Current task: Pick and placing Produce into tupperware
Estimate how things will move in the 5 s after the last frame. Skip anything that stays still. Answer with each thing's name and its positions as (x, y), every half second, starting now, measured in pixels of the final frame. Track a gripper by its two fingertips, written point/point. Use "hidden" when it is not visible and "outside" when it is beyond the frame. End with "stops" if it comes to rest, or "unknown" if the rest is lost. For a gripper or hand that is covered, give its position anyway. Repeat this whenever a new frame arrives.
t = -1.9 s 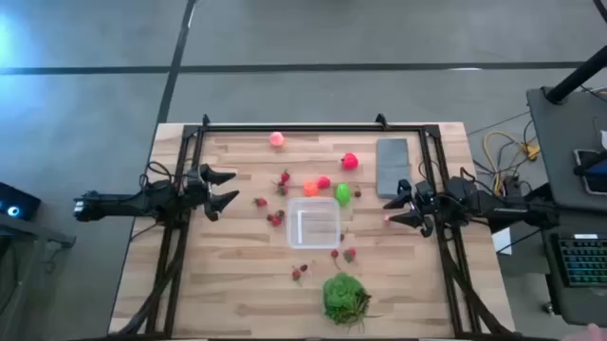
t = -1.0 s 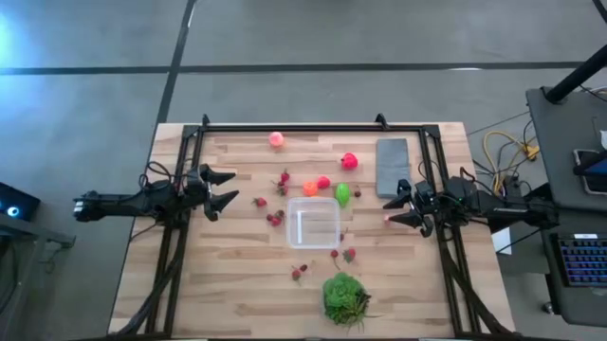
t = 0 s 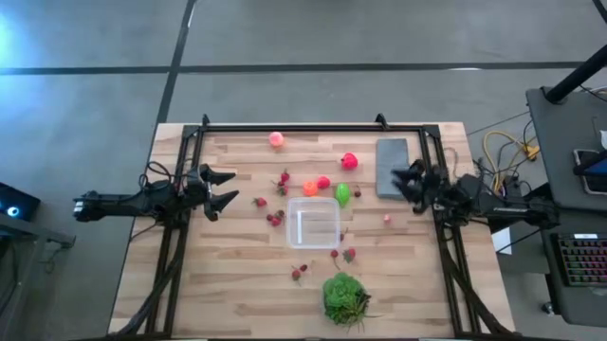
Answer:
robot's right gripper: (393, 175)/(392, 167) (416, 146)/(411, 146) (443, 105)/(437, 109) (398, 116)/(404, 114) (397, 188)/(408, 185) (385, 214)/(396, 212) (382, 217)/(393, 216) (384, 220)/(395, 219) (385, 221)/(390, 220) (357, 209)/(360, 208) (321, 220)/(324, 218)

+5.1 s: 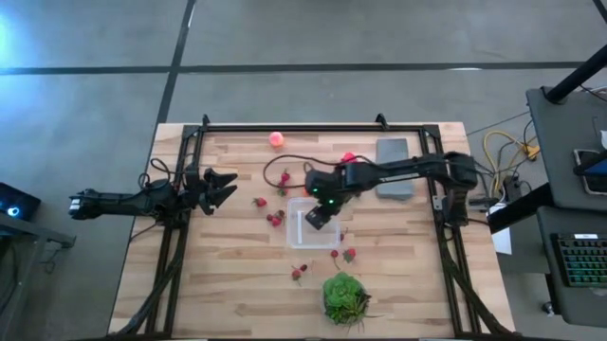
robot's left gripper: (237, 177)/(238, 187) (238, 177)/(238, 187) (237, 174)/(237, 181) (246, 172)/(252, 187) (255, 180)/(265, 195) (259, 190)/(265, 207) (259, 197)/(262, 215) (261, 193)/(263, 211) (262, 190)/(265, 208) (263, 195)/(265, 210) (261, 201)/(262, 209)
robot's right gripper: (316, 222)/(319, 219) (312, 216)/(320, 207) (320, 178)/(332, 169) (344, 168)/(357, 159) (362, 195)/(377, 189) (360, 241)/(375, 236) (353, 245)/(367, 238) (366, 210)/(380, 201) (375, 198)/(389, 190) (371, 199)/(384, 192) (366, 201)/(379, 193)

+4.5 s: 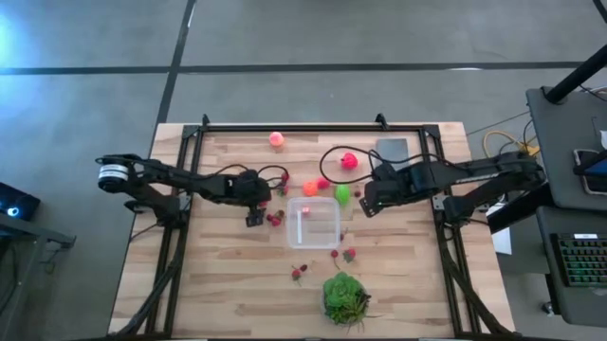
red strawberry: (261, 202) (263, 202) (264, 202) (267, 201) (267, 201) (267, 201) (282, 195) (300, 217) (313, 231) (323, 229) (327, 228)
robot's left gripper: (263, 195)/(265, 210) (261, 201)/(262, 209) (265, 198)/(267, 206) (268, 192)/(271, 205) (269, 196)/(272, 208) (270, 198)/(272, 204) (289, 187)/(290, 195) (302, 213)/(304, 222) (302, 218)/(310, 229) (294, 199)/(300, 210) (271, 164)/(279, 176)
robot's right gripper: (371, 199)/(384, 192) (366, 201)/(379, 193) (366, 200)/(380, 192) (367, 200)/(380, 192) (367, 200)/(380, 192) (368, 202)/(382, 194) (368, 202)/(381, 195) (377, 196)/(389, 187) (382, 192)/(394, 182) (366, 182)/(375, 169) (353, 167)/(359, 155)

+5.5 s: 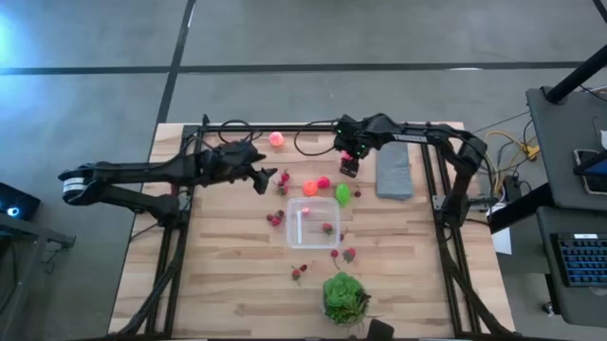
red strawberry: (327, 228) (327, 228) (327, 228) (327, 228) (327, 228) (327, 228) (321, 241) (316, 240) stops
red pomegranate: (349, 161) (349, 161) (349, 161) (349, 161) (348, 162) (324, 197) (320, 212) (322, 223) (324, 231) stops
robot's left gripper: (265, 155)/(275, 167) (266, 155)/(276, 166) (266, 155)/(276, 167) (266, 155)/(276, 167) (265, 158)/(274, 169) (263, 156)/(273, 168) (252, 166)/(263, 175) (251, 157)/(264, 162) (269, 136)/(283, 139) stops
robot's right gripper: (346, 165)/(351, 153) (344, 167)/(350, 154) (346, 171)/(353, 157) (348, 171)/(354, 160) (343, 178)/(349, 166) (321, 209)/(324, 194) (324, 213)/(328, 194) (329, 176)/(342, 161) (348, 150)/(366, 143) (354, 150)/(372, 141) (357, 148)/(374, 136)

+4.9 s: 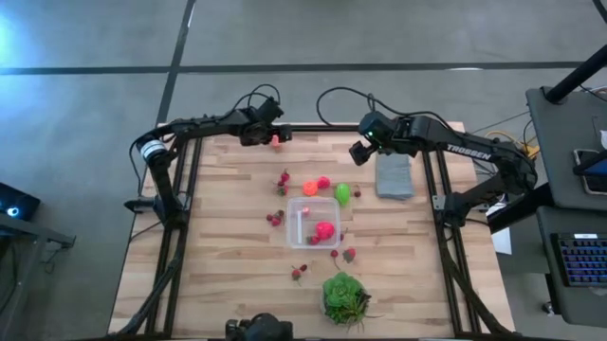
pink-orange peach: (276, 139) (276, 139) (276, 139) (276, 139) (277, 140) (283, 150) (294, 176) (305, 202) (315, 216) (321, 214) (324, 212)
robot's left gripper: (268, 139)/(283, 137) (269, 140)/(283, 137) (271, 142)/(285, 139) (270, 141)/(283, 138) (271, 140)/(282, 138) (294, 151)/(302, 155) (303, 200)/(305, 212) (296, 209)/(304, 220) (296, 201)/(303, 215) (293, 194)/(300, 208) (277, 167)/(286, 181)
robot's right gripper: (357, 147)/(375, 135) (359, 151)/(376, 139) (359, 151)/(376, 139) (359, 151)/(376, 139) (359, 152)/(376, 139) (365, 155)/(381, 141) (368, 155)/(383, 139) (369, 154)/(383, 137) (369, 154)/(383, 137) (378, 178)/(386, 160) (360, 185)/(376, 178)

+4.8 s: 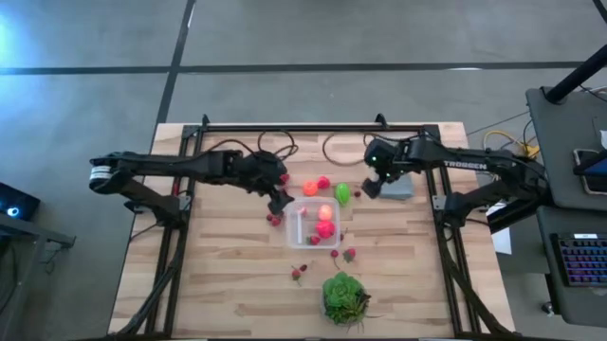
robot's left gripper: (284, 181)/(292, 195) (267, 156)/(277, 170) (262, 154)/(272, 169) (266, 147)/(275, 163) (265, 146)/(274, 161) (266, 145)/(275, 160) (267, 143)/(276, 159) (267, 148)/(279, 159) (281, 168)/(291, 178) (275, 179)/(284, 191) (279, 189)/(286, 204)
robot's right gripper: (365, 186)/(378, 173) (354, 196)/(370, 189) (353, 199)/(367, 193) (355, 196)/(366, 191) (354, 194)/(362, 191) (357, 195)/(364, 193) (359, 195)/(362, 193) (355, 193)/(359, 191) (339, 201)/(340, 198) (324, 223)/(327, 221) (320, 210)/(329, 205)

